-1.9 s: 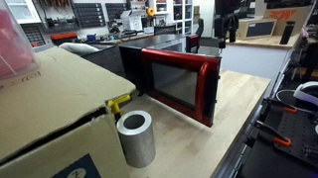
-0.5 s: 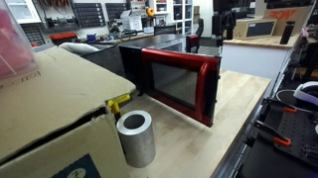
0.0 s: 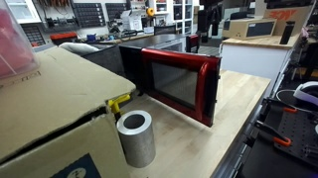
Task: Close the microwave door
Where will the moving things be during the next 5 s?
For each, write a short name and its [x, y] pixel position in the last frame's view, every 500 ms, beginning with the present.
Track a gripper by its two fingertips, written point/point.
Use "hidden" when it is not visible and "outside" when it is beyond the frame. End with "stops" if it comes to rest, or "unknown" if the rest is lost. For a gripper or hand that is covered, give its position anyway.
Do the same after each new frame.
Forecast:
red microwave door: [177, 83] [177, 83] [177, 83] [177, 83] [179, 81] [182, 78] [184, 75] [182, 71] [179, 68] stops
gripper: [214, 36]/[205, 42] [193, 30]/[185, 37] [185, 40]/[178, 49] [181, 58]/[178, 63] [180, 65]/[180, 65] [192, 67]/[192, 67] [203, 63]/[203, 63] [208, 53]/[208, 53] [203, 48]/[203, 49] [198, 42]/[198, 42] [202, 45]/[202, 46]

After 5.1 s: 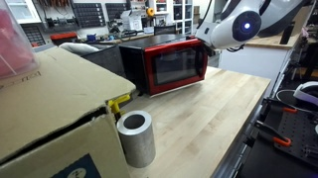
red microwave door: [177, 66] [177, 66] [177, 66] [176, 65] [172, 64] stops
gripper: [203, 46]/[203, 47] [205, 49]/[205, 50] [199, 46]/[199, 46] [188, 39]/[188, 39] [178, 38]/[178, 38] [173, 32]/[173, 32] [180, 42]/[180, 42] [186, 48]/[186, 48] [182, 46]/[182, 46] [185, 46]/[185, 46] [199, 61]/[201, 63]

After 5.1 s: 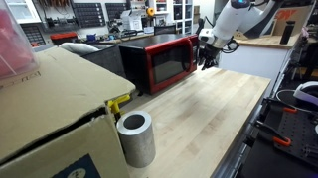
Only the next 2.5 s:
gripper: [200, 65]/[203, 69] [204, 78]/[208, 89] [210, 73]/[209, 84] [209, 53]/[201, 59] [198, 11]/[186, 11] outside

